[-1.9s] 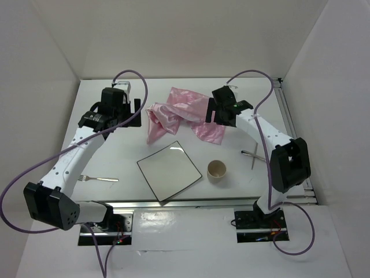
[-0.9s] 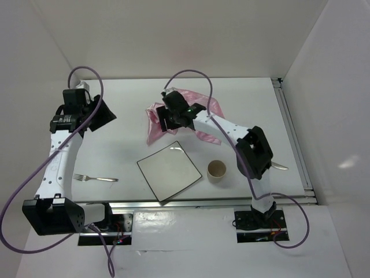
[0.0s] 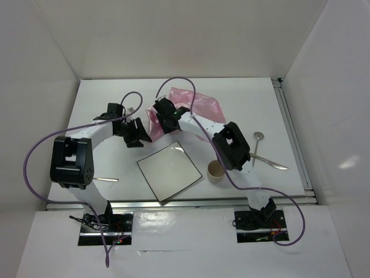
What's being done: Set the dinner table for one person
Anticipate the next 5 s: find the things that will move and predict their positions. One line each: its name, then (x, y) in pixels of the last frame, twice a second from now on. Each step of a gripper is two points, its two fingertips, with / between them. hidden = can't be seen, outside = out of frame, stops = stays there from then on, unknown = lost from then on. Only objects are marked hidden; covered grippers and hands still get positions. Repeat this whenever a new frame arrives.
pink satin cloth: (185, 115) (185, 115) (186, 113) (173, 94) (172, 86) (173, 94) (173, 84) (175, 101) (176, 110) (176, 110) (177, 118)
robot's left gripper: (142, 145)/(151, 140) (145, 139)/(153, 135) (147, 125)/(147, 125) (129, 80)/(129, 80) (111, 71)/(111, 71) (116, 62)/(116, 62) (115, 58)/(115, 58) (109, 124)/(124, 114) (129, 107)/(129, 107) (138, 125)/(138, 125) (139, 137)/(139, 137)
robot's right gripper: (167, 130)/(172, 128) (168, 130)/(176, 127) (173, 124)/(173, 124) (213, 70)/(213, 70) (233, 63)/(233, 63) (236, 61)/(236, 61) (229, 54)/(229, 54) (223, 109)/(239, 111) (221, 103)/(221, 103) (214, 120)/(214, 120) (217, 137)/(217, 137)

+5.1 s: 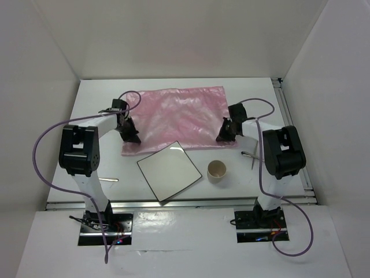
square white plate: (169, 171) (169, 171) (169, 171) (169, 171) (170, 171) (172, 170) (172, 166) (168, 145) (177, 120) (178, 111) (180, 116)
robot's left gripper: (139, 141)/(139, 141) (134, 146)/(134, 146) (121, 133)/(135, 127) (135, 170)/(146, 162) (142, 167)/(150, 162) (149, 163)/(149, 162) (148, 153)/(148, 153) (144, 130)/(144, 130) (155, 104)/(155, 104) (161, 94)/(161, 94) (162, 102)/(162, 102)
robot's right gripper: (218, 139)/(218, 139) (221, 147)/(221, 147) (210, 125)/(222, 128) (212, 132)/(229, 135) (214, 134)/(231, 137) (215, 134)/(232, 137) (214, 135)/(231, 138) (214, 135)/(231, 138) (215, 136)/(233, 138) stops

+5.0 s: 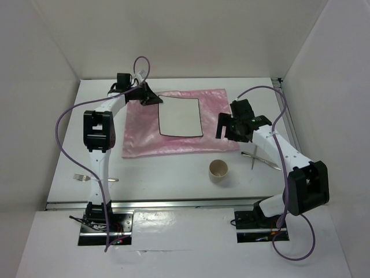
beige cup: (218, 171) (218, 171) (218, 171) (218, 171) (217, 167) (211, 123) (210, 96) (216, 97) stops
robot's left gripper: (162, 102)/(162, 102) (159, 109)/(165, 102) (150, 100)/(161, 94) (136, 91)/(149, 88) (136, 122)/(151, 119) (126, 123)/(143, 118) (115, 143)/(133, 136) (112, 154)/(130, 145) stops
robot's right gripper: (217, 136)/(235, 139) (218, 136)/(236, 139) (221, 150)/(238, 154) (220, 160)/(234, 166) (222, 168)/(227, 170) (225, 124)/(225, 124) (220, 96)/(220, 96) (224, 99)/(224, 99) (214, 93)/(230, 98) (227, 73)/(245, 79) (251, 133)/(262, 141)

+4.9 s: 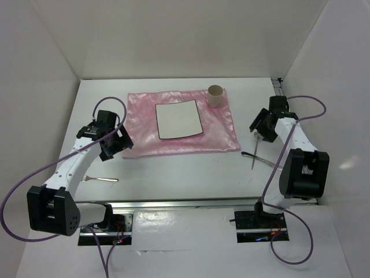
metal spoon: (256, 149) (256, 149) (254, 147) (246, 121) (224, 126) (215, 129) stops
robot's right gripper: (251, 130)/(262, 138) (250, 137)/(261, 146) (256, 143)/(256, 143) (257, 113)/(257, 113) (217, 124)/(217, 124) (214, 121)/(214, 121) (208, 121)/(218, 122) (252, 137)/(263, 145) (252, 154)/(260, 164) (252, 160)/(256, 168) (251, 160)/(254, 166)

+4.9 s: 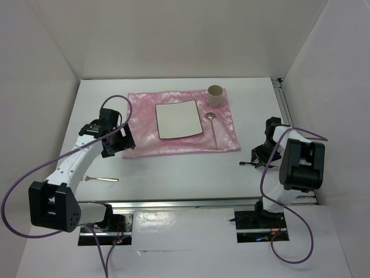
metal table knife: (264, 166) (263, 157) (261, 151) (259, 147) (258, 145) (258, 145) (259, 146) (252, 142) (231, 128) (223, 124) (223, 125)
robot's left gripper: (114, 154)/(132, 147) (113, 154)/(131, 147) (112, 153)/(131, 147) (112, 154)/(131, 147) (112, 154)/(131, 147) (112, 153)/(131, 147) (111, 153)/(130, 146) (112, 153)/(131, 146) (112, 153)/(131, 146) (111, 154)/(130, 147) (105, 161)/(121, 150)
robot's right gripper: (253, 162)/(256, 168) (250, 153)/(257, 159) (248, 148)/(254, 153) (250, 149)/(253, 151) (250, 148)/(253, 150) (246, 145)/(253, 151) (252, 148)/(253, 149) (255, 150)/(257, 151) (231, 127)/(234, 128) (221, 128)/(223, 128) (220, 129)/(228, 128)

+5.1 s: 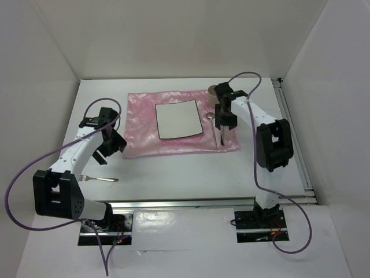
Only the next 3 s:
metal fork: (96, 178) (96, 178) (96, 175) (98, 151) (138, 118) (141, 122) (141, 123)
robot's left gripper: (105, 163)/(120, 151) (93, 179)/(103, 163) (100, 186)/(107, 174) (99, 163)/(100, 160) (138, 121)/(140, 120) (140, 129)/(147, 128) (139, 116)/(153, 115)
robot's right gripper: (220, 129)/(229, 129) (218, 134)/(231, 134) (214, 138)/(228, 139) (215, 138)/(228, 139) (215, 138)/(229, 139) (216, 138)/(231, 140) (218, 134)/(237, 137)

